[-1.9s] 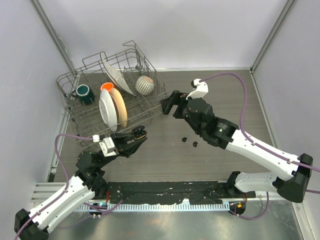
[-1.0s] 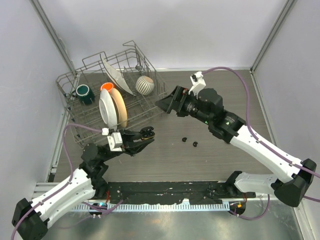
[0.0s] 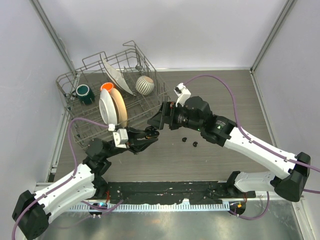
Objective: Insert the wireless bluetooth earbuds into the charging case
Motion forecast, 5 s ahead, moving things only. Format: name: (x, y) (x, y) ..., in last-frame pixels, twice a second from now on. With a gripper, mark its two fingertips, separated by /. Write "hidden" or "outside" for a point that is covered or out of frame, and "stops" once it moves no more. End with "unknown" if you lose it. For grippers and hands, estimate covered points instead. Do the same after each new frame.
black charging case with gold trim: (152, 133) (153, 134) (154, 135) (154, 135) (155, 135) hidden hidden hidden hidden hidden (166, 149)
robot's left gripper: (155, 132)/(157, 137) (157, 135)/(158, 140) (156, 135)/(158, 140) (154, 133)/(156, 138) (158, 133)/(160, 137) (163, 150)/(166, 152) (167, 155)/(170, 156) (169, 152)/(173, 153) (168, 152)/(171, 153) (163, 151)/(169, 153) (161, 142)/(169, 146)
robot's right gripper: (148, 122)/(162, 120) (151, 125)/(164, 123) (151, 126)/(164, 124) (150, 130)/(163, 127) (171, 127)/(187, 128) (193, 124)/(210, 131) (199, 122)/(215, 130) (200, 122)/(216, 130) (200, 122)/(216, 130) (198, 120)/(215, 128) (209, 118)/(227, 128)

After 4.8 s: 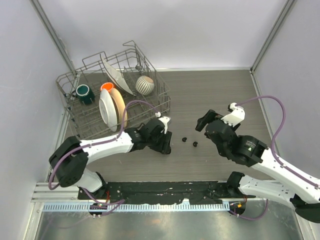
black oblong charging case: hidden hidden (230, 139) (230, 139) (229, 138) (229, 138) (228, 138) (226, 139) (225, 140) (223, 139) (214, 133)
robot's left gripper: (161, 147)/(169, 150) (159, 132)/(171, 139) (153, 131)/(166, 141) (151, 130)/(164, 140) (146, 128)/(161, 137) (145, 127)/(159, 135) (145, 129)/(159, 136) (145, 131)/(159, 137) (145, 131)/(160, 136) (146, 131)/(160, 136) (150, 132)/(163, 137)
robot's right gripper: (200, 120)/(217, 127) (226, 124)/(242, 136) (229, 133)/(242, 143) (224, 136)/(235, 144) (228, 134)/(239, 140) (228, 134)/(235, 138) (225, 133)/(232, 137) (224, 135)/(231, 139) (224, 135)/(230, 140) (222, 135)/(231, 142) (222, 136)/(228, 141)

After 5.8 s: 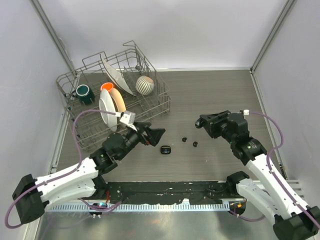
black oblong charging case: (199, 123) (188, 122) (177, 121) (169, 121) (165, 121) (160, 122) (157, 126) (156, 129) (155, 129) (152, 127) (150, 124)
robot's left gripper: (150, 123)/(164, 128) (164, 119)/(176, 128) (170, 118)/(178, 126) (172, 118)/(177, 122) (172, 117)/(175, 119) (166, 120)/(168, 124) (160, 125)/(162, 130) (160, 126)/(162, 131) (157, 126)/(160, 131) (153, 122)/(158, 129) (150, 120)/(157, 129)
robot's right gripper: (202, 117)/(203, 124) (181, 114)/(183, 121) (173, 113)/(174, 120) (172, 114)/(173, 121) (171, 113)/(173, 119) (160, 114)/(166, 121) (157, 121)/(163, 126) (158, 124)/(162, 128) (157, 124)/(159, 129) (155, 122)/(156, 126) (154, 118)/(154, 123)

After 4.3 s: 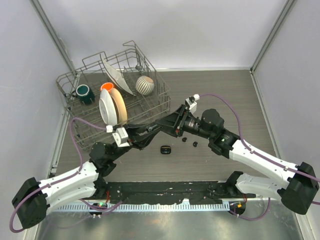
robot's left gripper: (155, 123)/(159, 129) (151, 120)/(157, 129) (149, 119)/(156, 131) (148, 119)/(155, 131) (150, 122)/(154, 128) (150, 122)/(153, 127) (150, 121)/(155, 128) (152, 123)/(155, 127) (151, 124)/(154, 129) (153, 125)/(155, 129) (154, 125)/(157, 130)
robot's right gripper: (155, 122)/(157, 127) (153, 120)/(154, 125) (153, 118)/(153, 123) (153, 118)/(154, 124) (153, 119)/(154, 124) (153, 120)/(154, 125) (153, 120)/(153, 125) (152, 120)/(154, 126) (164, 119)/(171, 118) (162, 128)/(169, 126) (161, 128)/(168, 127)

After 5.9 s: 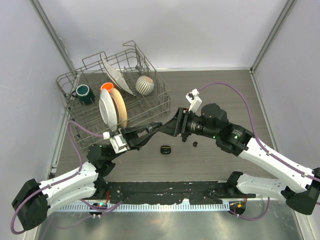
black oblong charging case: (154, 127) (153, 127) (152, 128) (151, 128) (151, 128) (150, 128) (149, 129) (149, 129) stops
robot's left gripper: (155, 125)/(157, 130) (155, 126)/(157, 131) (155, 127)/(158, 131) (156, 129)/(159, 134) (153, 127)/(155, 131) (148, 126)/(151, 131) (146, 128)/(149, 133) stops
robot's right gripper: (160, 128)/(166, 128) (160, 128)/(166, 128) (159, 128)/(165, 129) (157, 125)/(162, 126) (160, 121)/(166, 120) (181, 113)/(191, 115) (195, 137)/(199, 139) (190, 143)/(194, 144) (191, 142)/(195, 143) (192, 142)/(196, 142) (194, 142)/(197, 143)

